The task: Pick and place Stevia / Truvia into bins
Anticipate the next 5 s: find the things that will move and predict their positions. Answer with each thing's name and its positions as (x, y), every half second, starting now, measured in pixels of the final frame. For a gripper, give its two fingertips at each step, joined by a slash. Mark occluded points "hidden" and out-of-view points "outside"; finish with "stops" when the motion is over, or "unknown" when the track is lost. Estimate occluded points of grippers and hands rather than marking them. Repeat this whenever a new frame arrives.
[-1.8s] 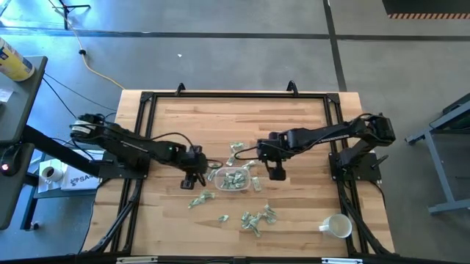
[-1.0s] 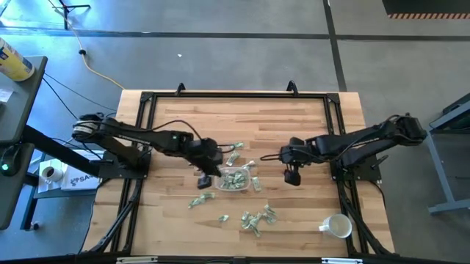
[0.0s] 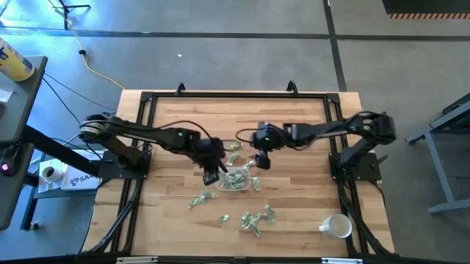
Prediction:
green sweetener packet: (237, 146) (236, 147) (235, 147) (234, 148) (233, 166) (233, 177) stops
robot's left gripper: (218, 165)/(219, 172) (192, 159)/(195, 164) (184, 159)/(187, 165) (188, 159)/(191, 164) (197, 159)/(200, 164) (206, 164)/(209, 170) (208, 159)/(210, 169) (210, 161)/(211, 173) (214, 154)/(216, 161) (214, 159)/(215, 166) (219, 154)/(220, 156)
robot's right gripper: (249, 156)/(250, 142) (238, 153)/(238, 141) (242, 145)/(242, 136) (244, 146)/(244, 146) (236, 173)/(236, 172) (241, 178)/(239, 164) (256, 166)/(254, 149) (267, 166)/(266, 149) (266, 165)/(266, 148) stops

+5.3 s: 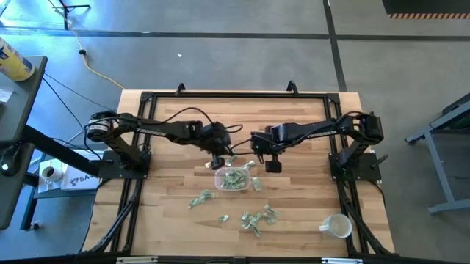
clear plastic container: (233, 179) (233, 179) (233, 179) (233, 179) (233, 179) (233, 179) (232, 179) (230, 179) (223, 179) stops
green sweetener packet: (226, 158) hidden (236, 176) (236, 176) (236, 176) (236, 176) (236, 176) hidden hidden hidden hidden
robot's left gripper: (228, 154)/(228, 156) (227, 175)/(227, 176) (226, 179)/(227, 182) (227, 177)/(230, 183) (227, 177)/(230, 183) (228, 174)/(231, 182) (237, 176)/(239, 183) (226, 178)/(228, 185) (218, 164)/(221, 172) (204, 159)/(209, 164) (209, 159)/(214, 165)
robot's right gripper: (268, 162)/(268, 145) (278, 165)/(278, 147) (275, 162)/(276, 145) (274, 162)/(276, 145) (274, 162)/(275, 145) (274, 162)/(275, 145) (278, 165)/(279, 148) (277, 165)/(277, 147) (274, 164)/(275, 146) (265, 154)/(268, 137) (268, 149)/(273, 134)

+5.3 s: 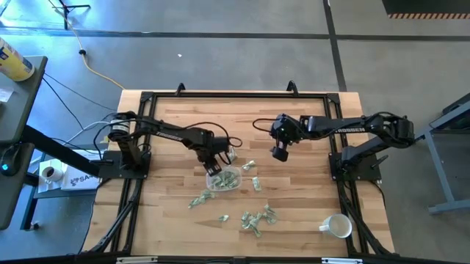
robot's left gripper: (207, 160)/(211, 166) (209, 158)/(209, 159) (227, 166)/(227, 167) (224, 178)/(227, 184) (211, 163)/(215, 171) (193, 149)/(198, 155) (193, 137)/(197, 143) (196, 133)/(200, 138) (196, 138)/(201, 143) (194, 150)/(200, 153) (194, 155)/(200, 159)
robot's right gripper: (270, 150)/(274, 135) (271, 150)/(276, 135) (270, 153)/(275, 137) (268, 160)/(272, 143) (252, 162)/(257, 147) (229, 154)/(238, 142) (233, 154)/(242, 147) (237, 152)/(241, 148) (230, 150)/(230, 150) (230, 170)/(230, 170) (227, 174)/(227, 173)

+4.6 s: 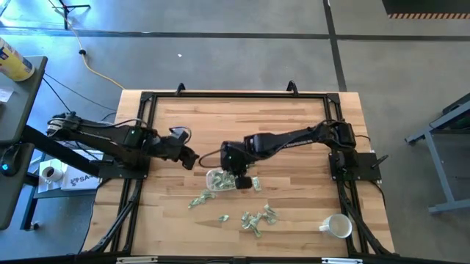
robot's left gripper: (194, 152)/(200, 156) (191, 154)/(197, 158) (176, 140)/(181, 145) (173, 135)/(178, 140) stops
robot's right gripper: (230, 174)/(230, 174) (227, 175)/(227, 175) (224, 174)/(224, 173) (231, 182)/(230, 176) (233, 183)/(230, 173) (233, 177)/(229, 164) (237, 166)/(233, 154) (235, 159)/(232, 148) (232, 162)/(228, 151) (231, 161)/(229, 155) (232, 159)/(231, 158)

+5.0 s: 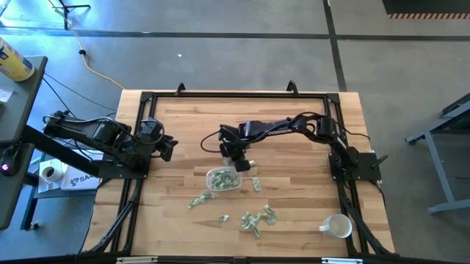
green sweetener packet: (228, 159) (224, 150) (223, 163) (222, 177) stops
green sweetener packet: (249, 165) (249, 165) (249, 165) (249, 165) (249, 165) (249, 165) (249, 165) (248, 166) (241, 168) (231, 173) (228, 176)
robot's left gripper: (173, 137)/(179, 142) (173, 137)/(178, 142) (173, 137)/(179, 142) (176, 139)/(182, 143) (178, 142)/(183, 148) (179, 140)/(184, 146) (179, 140)/(185, 146) (179, 140)/(184, 146) (178, 140)/(184, 146) (179, 142)/(184, 148) (178, 145)/(183, 152)
robot's right gripper: (232, 160)/(231, 157) (226, 152)/(226, 151) (226, 161)/(226, 161) (227, 176)/(227, 176) (237, 175)/(236, 164) (249, 165)/(249, 155) (250, 166)/(249, 157) (250, 169)/(249, 162) (251, 163)/(251, 162) (228, 180)/(229, 176) (253, 188)/(257, 177)

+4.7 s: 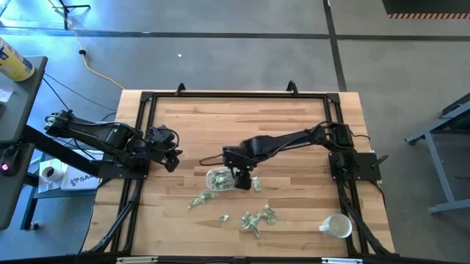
clear plastic container: (224, 179) (224, 179) (224, 179) (224, 179) (224, 179) (224, 179) (224, 179) (226, 178) (230, 176) (238, 173) (239, 172)
green sweetener packet: (224, 177) (224, 177) (224, 177) (224, 177) (224, 177) (224, 177) (224, 177) (226, 177) (230, 175) (238, 171) (239, 171)
green sweetener packet: (222, 177) (222, 177) (222, 177) (222, 177) (222, 177) (222, 177) (223, 177) (224, 177) (229, 175) (237, 172) (238, 172)
green sweetener packet: (218, 180) (218, 180) (218, 180) (218, 180) (218, 180) (218, 180) (218, 180) (220, 179) (224, 177) (232, 175) (234, 175)
green sweetener packet: (228, 176) (228, 176) (228, 176) (228, 176) hidden hidden hidden hidden (234, 173) (241, 170) (242, 169)
green sweetener packet: (228, 176) (228, 176) (227, 176) (226, 177) hidden hidden hidden hidden (232, 174) (240, 171) (242, 171)
green sweetener packet: (256, 184) hidden hidden hidden hidden hidden hidden hidden (235, 175) (243, 172) (244, 172)
robot's left gripper: (178, 145)/(183, 152) (178, 145)/(183, 152) (178, 146)/(182, 153) (178, 146)/(183, 153) (174, 145)/(179, 152) (174, 142)/(179, 148) (192, 167)/(196, 174) (197, 188)/(201, 195) (212, 186)/(216, 193) (211, 186)/(214, 193) (199, 188)/(203, 195)
robot's right gripper: (238, 177)/(239, 169) (251, 190)/(256, 180) (257, 185)/(264, 176) (257, 184)/(263, 176) (251, 177)/(252, 176) (231, 170)/(231, 169) (232, 177)/(235, 172) (253, 193)/(252, 182) (256, 194)/(256, 185) stops

